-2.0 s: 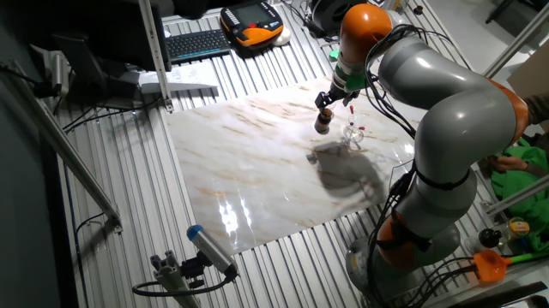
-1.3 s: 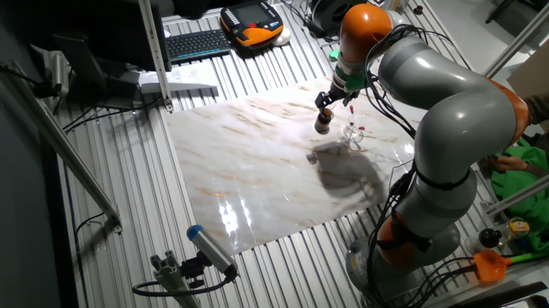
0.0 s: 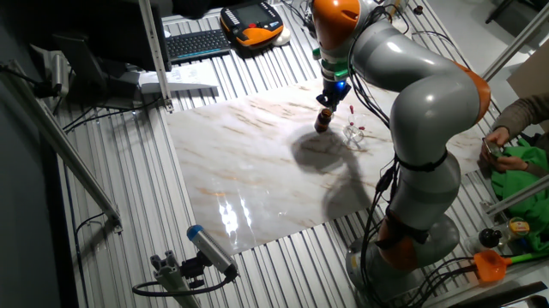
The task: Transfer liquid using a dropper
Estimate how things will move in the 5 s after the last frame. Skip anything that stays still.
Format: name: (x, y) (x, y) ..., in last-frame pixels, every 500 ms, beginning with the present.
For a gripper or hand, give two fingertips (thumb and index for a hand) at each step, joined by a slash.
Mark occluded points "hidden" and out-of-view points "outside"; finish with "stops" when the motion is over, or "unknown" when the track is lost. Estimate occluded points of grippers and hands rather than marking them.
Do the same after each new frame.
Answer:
human hand on the left: (492, 148)/(484, 140) (492, 148)/(484, 140) (492, 148)/(484, 140) (492, 148)/(484, 140) (494, 150)/(486, 145) (494, 149)/(486, 144) (494, 149)/(486, 142) (494, 149)/(486, 141) (494, 148)/(484, 141) (491, 144)/(477, 143) (489, 141)/(471, 144)
gripper: (330, 110)/(333, 109) (332, 109)/(332, 109) (332, 109)/(332, 109) (331, 109)/(331, 109) (331, 109)/(331, 109) (331, 109)/(333, 108) (333, 110)/(340, 107) (333, 110)/(340, 107) (333, 110)/(340, 108) (335, 112)/(342, 110) (339, 117)/(346, 114)

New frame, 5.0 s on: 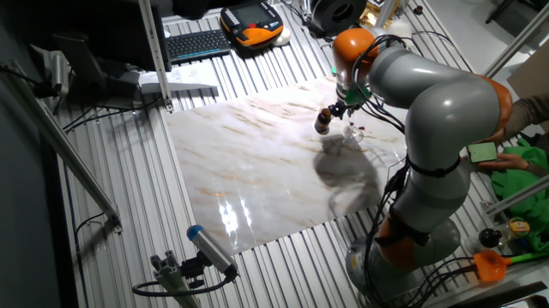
human hand on the left: (489, 141)/(471, 144) (487, 142)/(470, 145) (480, 141)/(464, 145) (482, 141)/(466, 145) (494, 145)/(487, 145) (501, 145)/(496, 152) (510, 139)/(503, 149) stops
human hand on the right: (498, 156)/(479, 164) (498, 153)/(477, 165) (498, 151)/(474, 165) (498, 150)/(476, 166) (500, 143)/(494, 153) (501, 145)/(495, 155) outside outside outside outside outside

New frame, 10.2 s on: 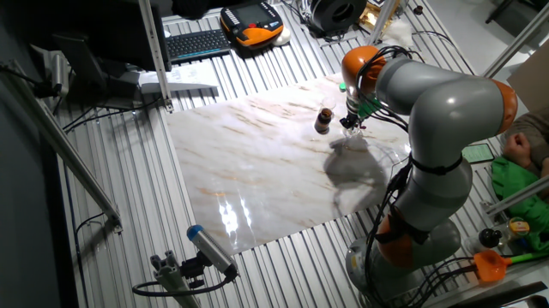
glass dropper with red bulb: (353, 132) (352, 131) (352, 127) (352, 122) stops
gripper: (350, 127)/(356, 124) (352, 124)/(354, 123) (352, 122)/(354, 120) (352, 116)/(355, 115) stops

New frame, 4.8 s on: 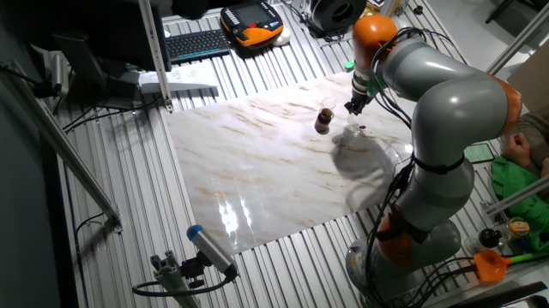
glass dropper with red bulb: (353, 120) (351, 118) (348, 114) (344, 109) (338, 107) (336, 109) (333, 110) (329, 115) (327, 117) stops
gripper: (354, 112)/(356, 111) (354, 112)/(356, 111) (349, 109)/(351, 108) (349, 104)/(351, 103) (342, 102)/(344, 101) (338, 102)/(341, 102) (336, 104)/(338, 103) (331, 110)/(334, 109) (328, 111)/(330, 110) stops

